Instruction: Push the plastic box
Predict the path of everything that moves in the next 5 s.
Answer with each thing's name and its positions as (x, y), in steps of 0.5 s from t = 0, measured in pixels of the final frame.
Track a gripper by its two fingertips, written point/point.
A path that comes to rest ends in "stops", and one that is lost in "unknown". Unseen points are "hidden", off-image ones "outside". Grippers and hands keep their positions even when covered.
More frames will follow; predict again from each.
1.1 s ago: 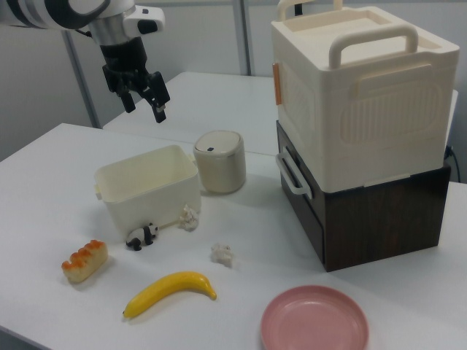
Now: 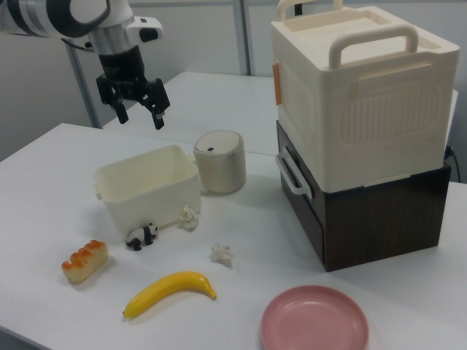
gripper: (159, 128)/(127, 123) (167, 144)/(127, 149) (180, 165)/(142, 174) (179, 177)/(142, 188) (180, 187)/(146, 200) (178, 191)/(144, 203) (178, 193)/(144, 205) (179, 195)/(145, 208) (176, 192)/(143, 203) (174, 193)/(140, 203) (178, 186)/(145, 197)

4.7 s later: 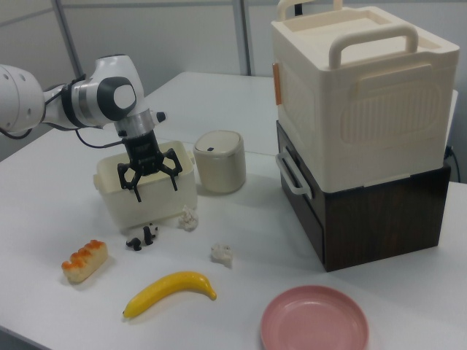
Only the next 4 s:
cream open plastic box: (147, 184) (146, 180) (146, 177) (146, 174) (145, 171) stops
gripper: (175, 191)/(142, 201) (180, 184)/(147, 195) (183, 183)/(151, 193) (180, 180)/(148, 189) (176, 176)/(145, 184) (175, 170)/(144, 177) (167, 137)/(134, 143) (154, 127)/(130, 118) (157, 124)/(134, 114)

